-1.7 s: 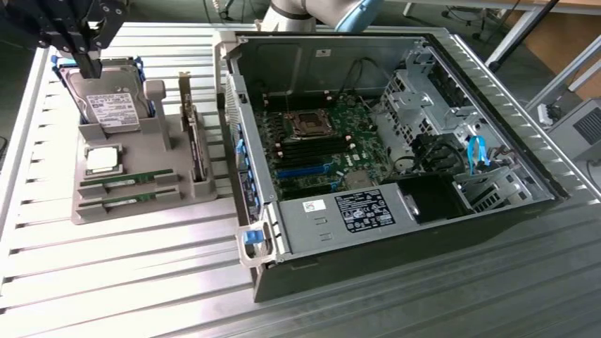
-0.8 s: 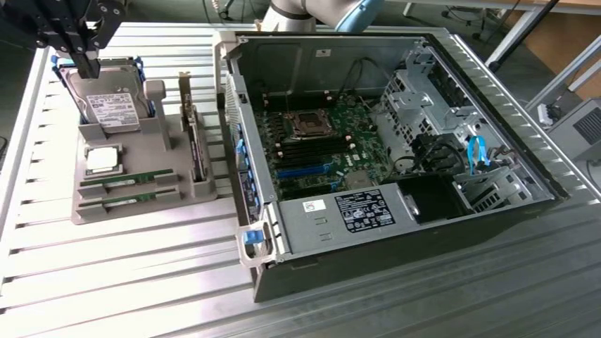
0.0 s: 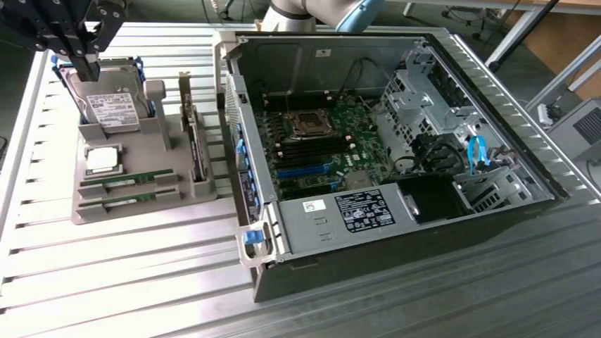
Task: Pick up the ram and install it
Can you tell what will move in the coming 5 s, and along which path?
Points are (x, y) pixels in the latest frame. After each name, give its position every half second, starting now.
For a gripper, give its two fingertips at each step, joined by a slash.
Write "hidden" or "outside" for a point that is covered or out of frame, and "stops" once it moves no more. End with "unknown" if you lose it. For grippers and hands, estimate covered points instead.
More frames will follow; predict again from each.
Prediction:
black robot gripper: (85, 81)/(94, 80) (84, 86)/(93, 85) (83, 91)/(93, 90) (83, 96)/(92, 95) (83, 98)/(92, 97) stops

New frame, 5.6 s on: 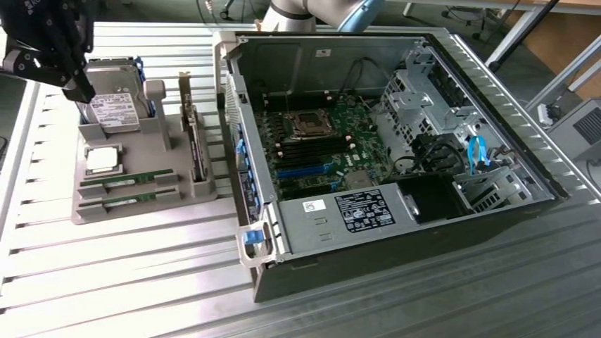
black robot gripper: (82, 102)/(89, 96) (81, 102)/(88, 95) (81, 102)/(87, 95) (81, 110)/(89, 97) (82, 117)/(90, 99) (86, 123)/(94, 104) (92, 130)/(99, 110) (96, 136)/(102, 116) (98, 143)/(104, 123) (101, 149)/(105, 129) (103, 153)/(107, 133)

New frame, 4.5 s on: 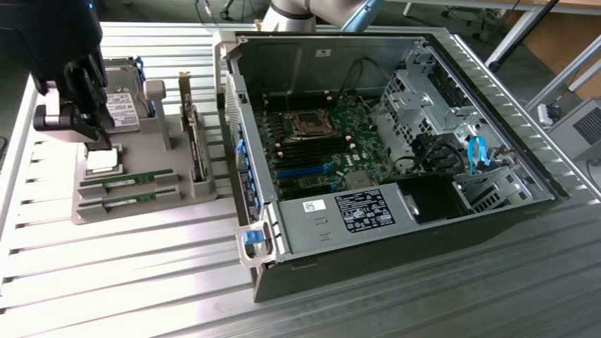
black robot gripper: (101, 149)/(105, 129) (103, 153)/(107, 133) (104, 156)/(108, 136) (106, 160)/(109, 140) (108, 164)/(111, 145) (111, 169)/(114, 151) (114, 175)/(116, 156) (116, 180)/(118, 162) (118, 184)/(120, 166) (121, 186)/(123, 169) (124, 189)/(125, 172)

